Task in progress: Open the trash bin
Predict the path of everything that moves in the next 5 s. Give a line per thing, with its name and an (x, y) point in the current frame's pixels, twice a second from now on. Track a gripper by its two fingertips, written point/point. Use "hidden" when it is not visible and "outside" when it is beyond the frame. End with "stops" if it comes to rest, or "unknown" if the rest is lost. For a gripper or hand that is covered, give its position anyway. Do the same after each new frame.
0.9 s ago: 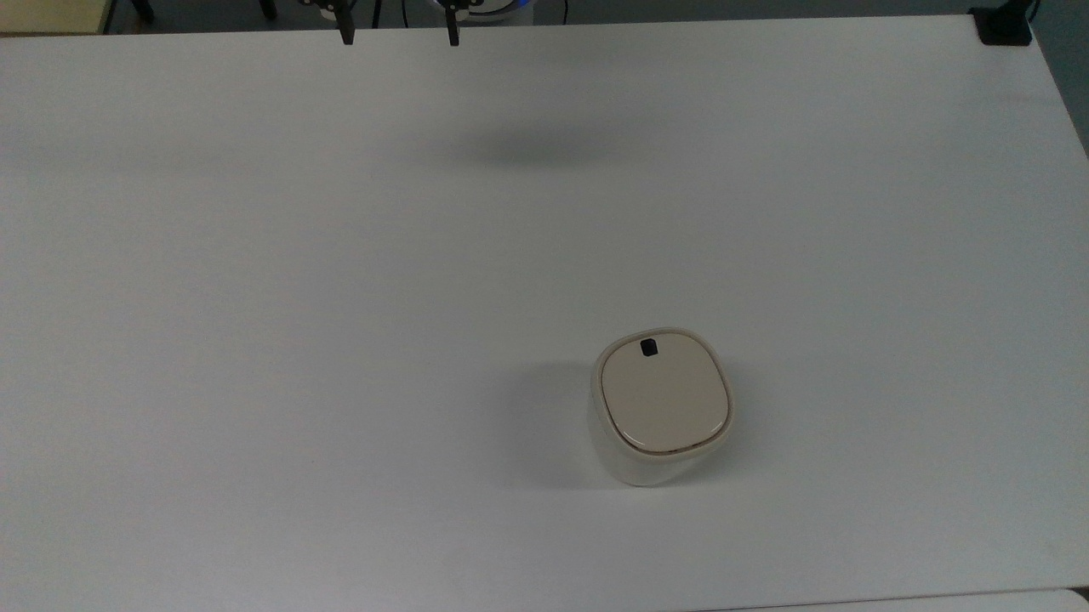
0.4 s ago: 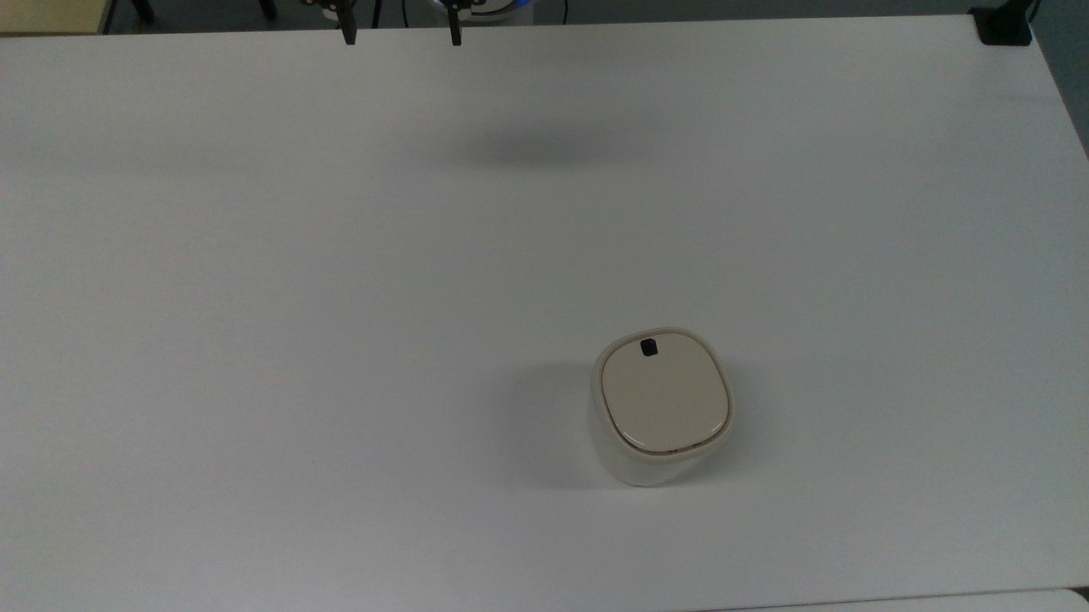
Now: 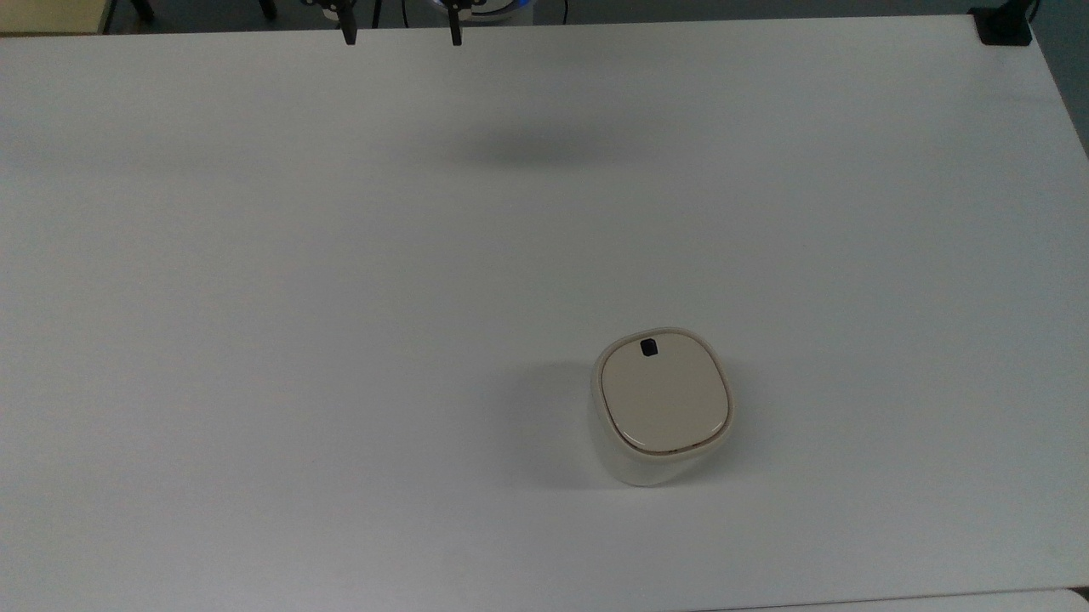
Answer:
gripper: (358, 42)/(454, 44) (358, 42)/(454, 44) (357, 49)/(453, 41) (375, 63)/(467, 52) (427, 92)/(497, 90) (522, 165)/(525, 166) (576, 254)/(577, 254) (633, 313)/(633, 314) (651, 363)/(652, 363) (662, 372)/(662, 373) (657, 372)/(658, 373)

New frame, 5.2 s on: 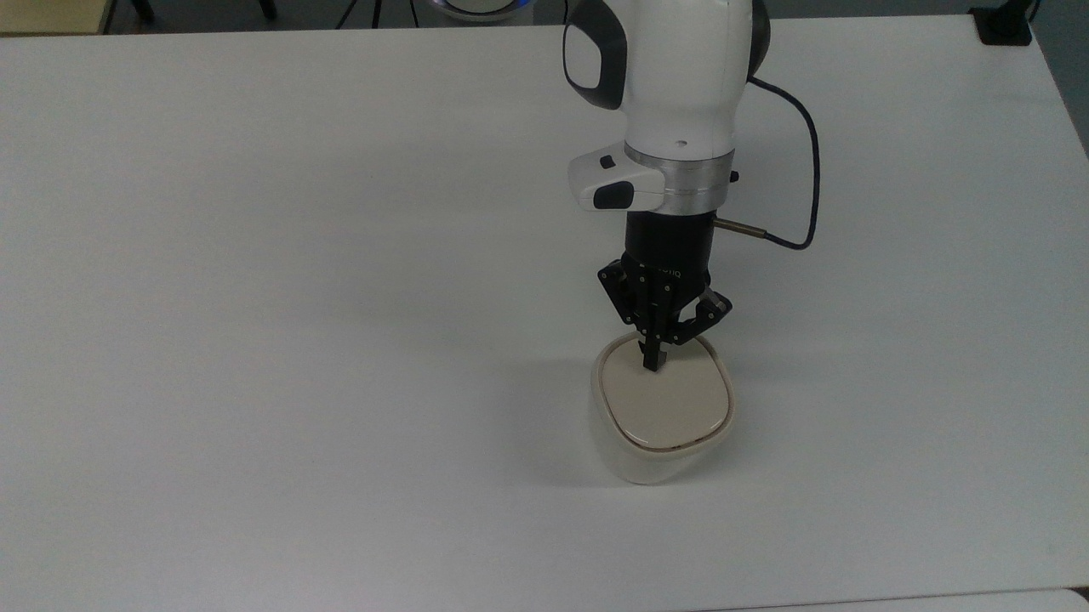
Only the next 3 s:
gripper: (653, 369)/(654, 369) (654, 365)/(655, 365) (624, 299)/(624, 300) (534, 159)/(565, 173) (445, 27)/(529, 53) (369, 13)/(464, 21) (337, 41)/(432, 46)

